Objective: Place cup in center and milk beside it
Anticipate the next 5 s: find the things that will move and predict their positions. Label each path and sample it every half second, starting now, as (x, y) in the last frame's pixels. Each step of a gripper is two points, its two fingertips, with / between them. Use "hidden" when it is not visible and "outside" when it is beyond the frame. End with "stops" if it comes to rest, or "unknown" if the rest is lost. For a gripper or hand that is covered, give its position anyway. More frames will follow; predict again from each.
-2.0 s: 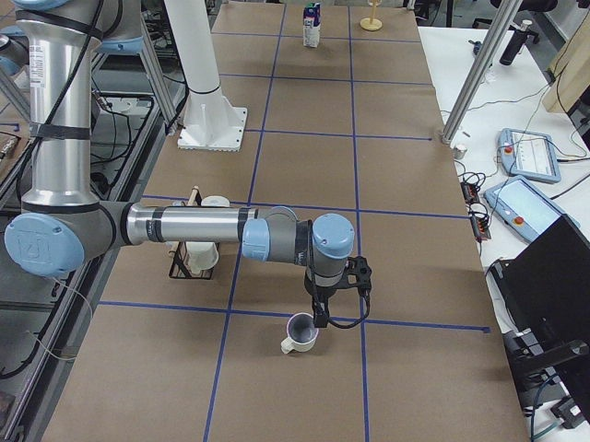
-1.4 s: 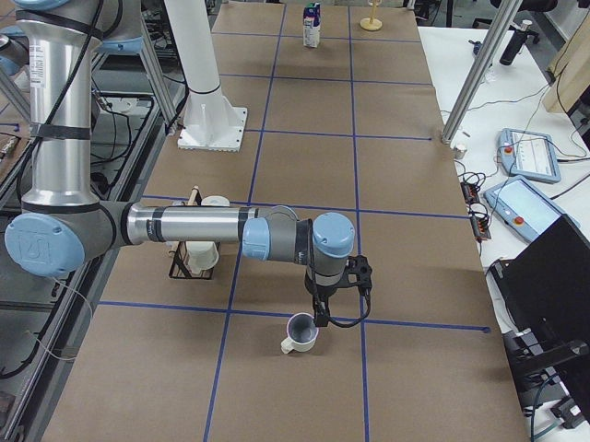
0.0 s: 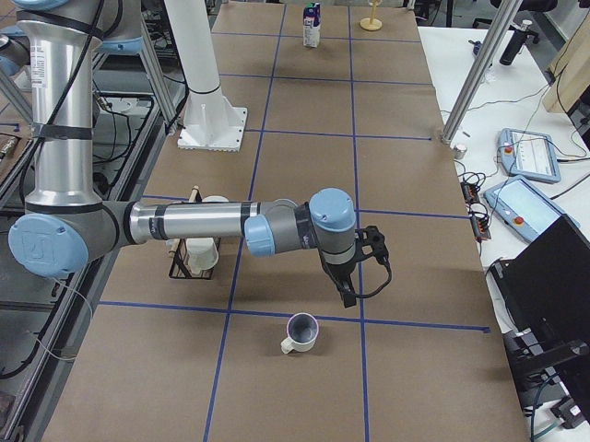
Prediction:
white mug with dark interior: (301, 332) (301, 332) (301, 332) (312, 313) (339, 268) (366, 224) (359, 169) (342, 145) (322, 133) (306, 122) (306, 122)
robot's right gripper: (336, 272)/(347, 303) (312, 284)/(316, 314) (302, 297)/(305, 323) (302, 315)/(303, 319) (325, 285)/(325, 287) (365, 213)/(366, 214) (365, 153)/(365, 153) (335, 121)/(335, 122) (317, 113)/(317, 114) (310, 115)/(310, 116) (313, 113)/(312, 116)

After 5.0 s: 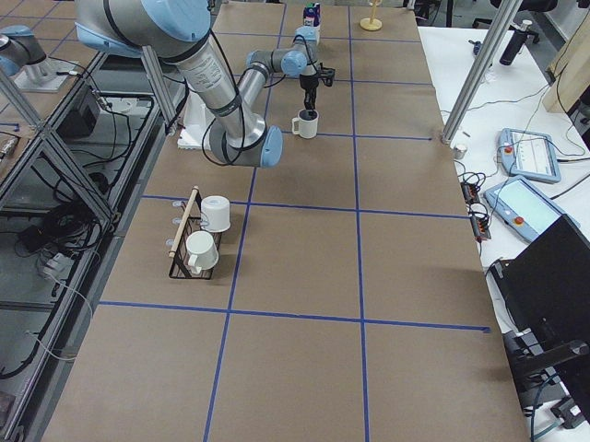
robot's left gripper: outside outside outside outside outside outside outside/(320, 4) (316, 3)/(310, 10) (313, 8)/(308, 14) (314, 12)/(309, 17) (314, 15)/(310, 18)
robot's right gripper: (312, 113)/(312, 116) (327, 95)/(324, 108) (361, 123)/(365, 139) (366, 207)/(377, 230) (323, 282)/(331, 312) (310, 298)/(314, 330) (308, 300)/(312, 332) stops

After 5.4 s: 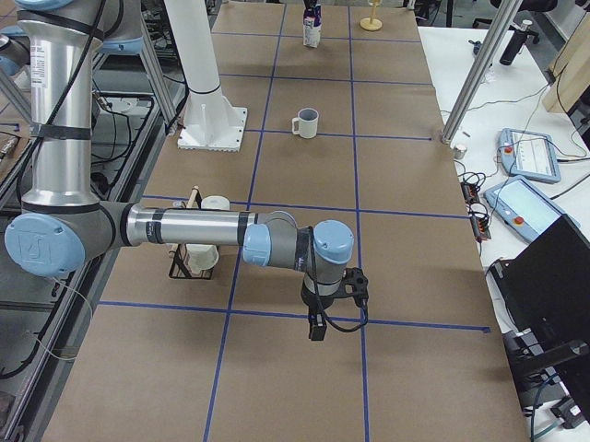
blue and white milk carton: (312, 26) (314, 27) (328, 30) (336, 48) (327, 70) (315, 92) (310, 97) (307, 99) stops
robot's left gripper: (314, 15)/(311, 18) (317, 15)/(313, 18) (330, 17)/(328, 19) (339, 32)/(339, 35) (327, 63)/(327, 69) (316, 80)/(316, 86) (312, 84)/(312, 90) (310, 87)/(310, 92) (317, 72)/(316, 83) (339, 30)/(335, 42) (339, 3)/(335, 13)

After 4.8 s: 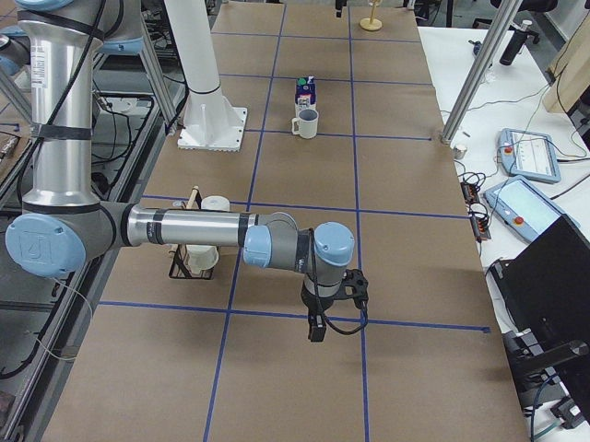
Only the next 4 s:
robot's left gripper: (342, 9)/(338, 20) outside/(333, 4) outside/(322, 1) outside/(314, 2) stops

